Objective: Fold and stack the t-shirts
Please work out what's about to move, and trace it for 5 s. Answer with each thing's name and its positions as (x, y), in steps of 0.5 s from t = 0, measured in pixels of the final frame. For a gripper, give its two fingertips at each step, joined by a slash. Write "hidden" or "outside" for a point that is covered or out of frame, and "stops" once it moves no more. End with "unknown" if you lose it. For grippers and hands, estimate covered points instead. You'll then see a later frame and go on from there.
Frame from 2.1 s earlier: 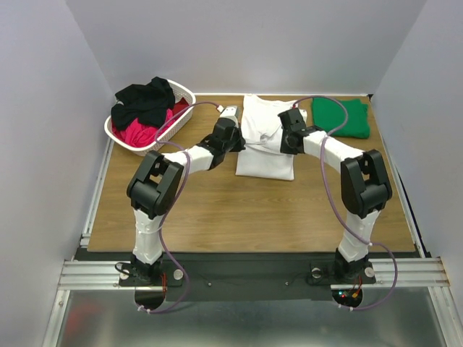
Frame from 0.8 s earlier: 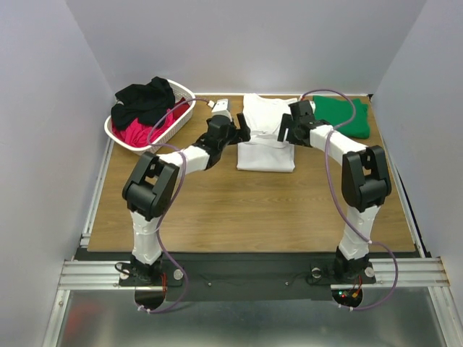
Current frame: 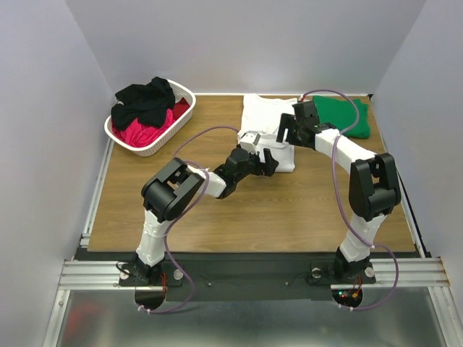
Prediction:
white t-shirt: (268, 133) (268, 134) (268, 147) (267, 153) (267, 156) (266, 160) stops
robot's left gripper: (260, 158)/(279, 162) (260, 169)/(278, 175) (261, 184)/(279, 191) (261, 191)/(280, 198) (259, 194)/(278, 200) (259, 198)/(278, 206) (250, 179)/(273, 185) (225, 187)/(247, 189) (221, 189)/(243, 190) (222, 194)/(242, 195) (230, 198)/(244, 199)
robot's right gripper: (280, 138)/(299, 141) (277, 140)/(296, 143) (259, 163)/(277, 163) (258, 174)/(277, 174) (262, 151)/(281, 152) (274, 136)/(296, 139) (282, 183)/(303, 187) (285, 197)/(303, 201) (291, 201)/(299, 203) (293, 202)/(293, 202) (293, 202)/(293, 202)

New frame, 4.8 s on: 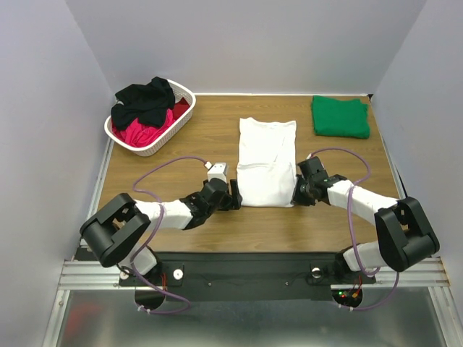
white t-shirt: (267, 163) (267, 163) (267, 163) (267, 173) (262, 194) (257, 209) (256, 203) (257, 196) (253, 178) (247, 179) (249, 195)
robot's left gripper: (225, 198)/(242, 198) (235, 200)/(242, 201) (242, 202)/(242, 202) (242, 207)/(242, 207) (241, 227)/(241, 227) (239, 239)/(239, 239) (236, 224)/(236, 224) (233, 208)/(233, 208) (232, 195)/(232, 195) (231, 202)/(231, 202) (227, 213)/(227, 213)
robot's right gripper: (293, 202)/(293, 202) (293, 202)/(293, 202) (293, 202)/(293, 202) (289, 213)/(289, 213) (285, 227)/(285, 227) (283, 227)/(283, 227) (287, 206)/(287, 206) (286, 186)/(286, 186) (283, 168)/(283, 168) (274, 182)/(274, 182) (280, 205)/(280, 205)

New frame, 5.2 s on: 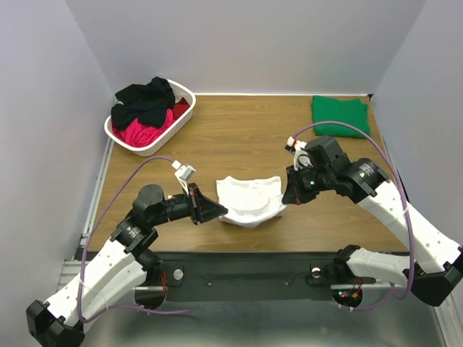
white t-shirt: (250, 201) (252, 200) (253, 196) (253, 189) (251, 185) (250, 181) (249, 178) (250, 176) (252, 173) stops
robot's left gripper: (227, 209)/(227, 209) (232, 198)/(232, 198) (227, 197)/(227, 197) (224, 193)/(224, 193) (217, 180)/(217, 180) (207, 154)/(220, 146) (227, 166)/(244, 162) (226, 177)/(244, 173) (229, 172)/(247, 170) stops
robot's right gripper: (282, 201)/(282, 201) (278, 186)/(278, 186) (276, 175)/(276, 175) (273, 165)/(273, 165) (263, 154)/(269, 153) (260, 140)/(280, 138) (266, 163)/(287, 161) (270, 160)/(286, 160) (270, 167)/(284, 168) (263, 165)/(275, 167) (255, 169)/(264, 170)

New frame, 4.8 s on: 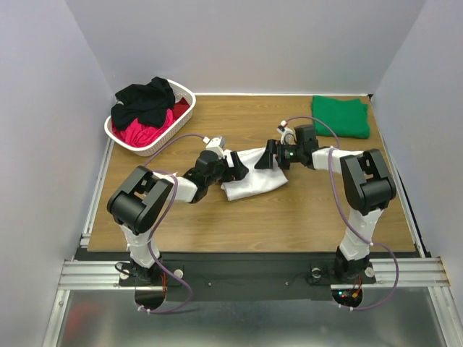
white t-shirt: (253, 173) (252, 174) (270, 150) (297, 118) (331, 105) (343, 105) (343, 115) stops
robot's left gripper: (231, 172)/(249, 170) (232, 171)/(249, 170) (224, 163)/(242, 162) (215, 172)/(233, 169) (215, 176)/(233, 173) (215, 177)/(233, 175) (215, 178)/(234, 175) (211, 170)/(230, 168) (201, 165)/(221, 163) (185, 161)/(207, 157) (181, 165)/(203, 160)
robot's right gripper: (255, 168)/(266, 169) (259, 172)/(260, 172) (265, 144)/(265, 144) (304, 105)/(305, 105) (337, 91)/(337, 91) (357, 95)/(358, 95) (346, 109)/(353, 112) (357, 114)/(378, 121) (356, 107)/(380, 116) (292, 160)/(314, 163) (281, 165)/(302, 165)

